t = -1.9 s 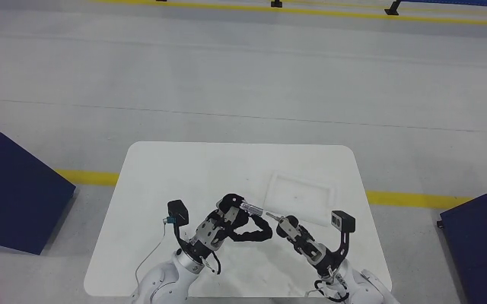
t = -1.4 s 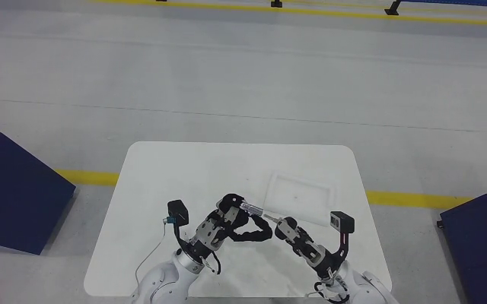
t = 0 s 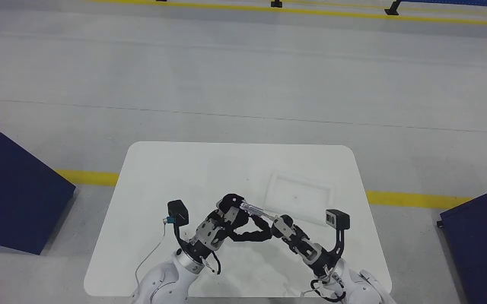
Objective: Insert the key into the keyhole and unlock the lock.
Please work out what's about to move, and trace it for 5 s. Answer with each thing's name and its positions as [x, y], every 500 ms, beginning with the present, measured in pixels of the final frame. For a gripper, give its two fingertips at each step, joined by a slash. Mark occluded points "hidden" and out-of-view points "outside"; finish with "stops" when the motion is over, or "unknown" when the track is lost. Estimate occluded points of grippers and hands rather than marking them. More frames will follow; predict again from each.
robot's right gripper: [274, 220]/[274, 220] [271, 219]/[271, 219] [268, 218]/[268, 218] [263, 217]/[263, 217] [272, 219]/[266, 212] [279, 216]/[275, 212] [273, 215]/[273, 215] [267, 215]/[267, 215] stops

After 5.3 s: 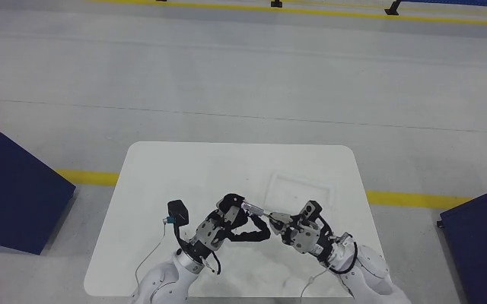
black chain lock with silver cylinder: [247, 219] [248, 223] [248, 226] [248, 228] [248, 228] [248, 228] [243, 220] [233, 207] [224, 193] [225, 195] [226, 199]
key with white handle: [272, 216] [273, 215] [273, 215] [273, 214] [274, 213] [275, 211] [267, 204] [253, 194] [240, 183] [235, 190] [234, 196]
robot's left gripper: [237, 200]/[237, 201] [237, 200]/[237, 201] [237, 200]/[237, 201] [237, 200]/[237, 201] [237, 200]/[237, 201] [237, 200]/[237, 201] [232, 192]/[232, 192] [222, 137]/[223, 137] [210, 164]/[211, 165] [213, 184]/[213, 184] [211, 188]/[212, 189]
robot's right gripper: [269, 213]/[269, 214] [269, 215]/[268, 215] [269, 215]/[269, 215] [271, 208]/[265, 224] [290, 190]/[266, 239] [313, 196]/[288, 217] [315, 200]/[292, 213] stops

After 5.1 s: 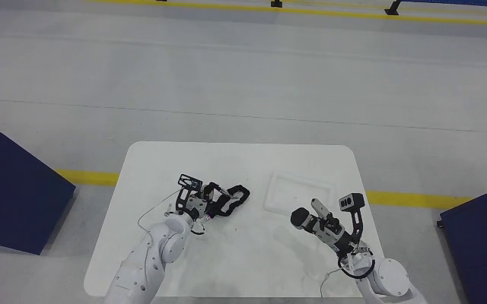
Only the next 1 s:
robot's left gripper: [211, 189]/[212, 189] [193, 180]/[225, 193] [201, 194]/[242, 218]

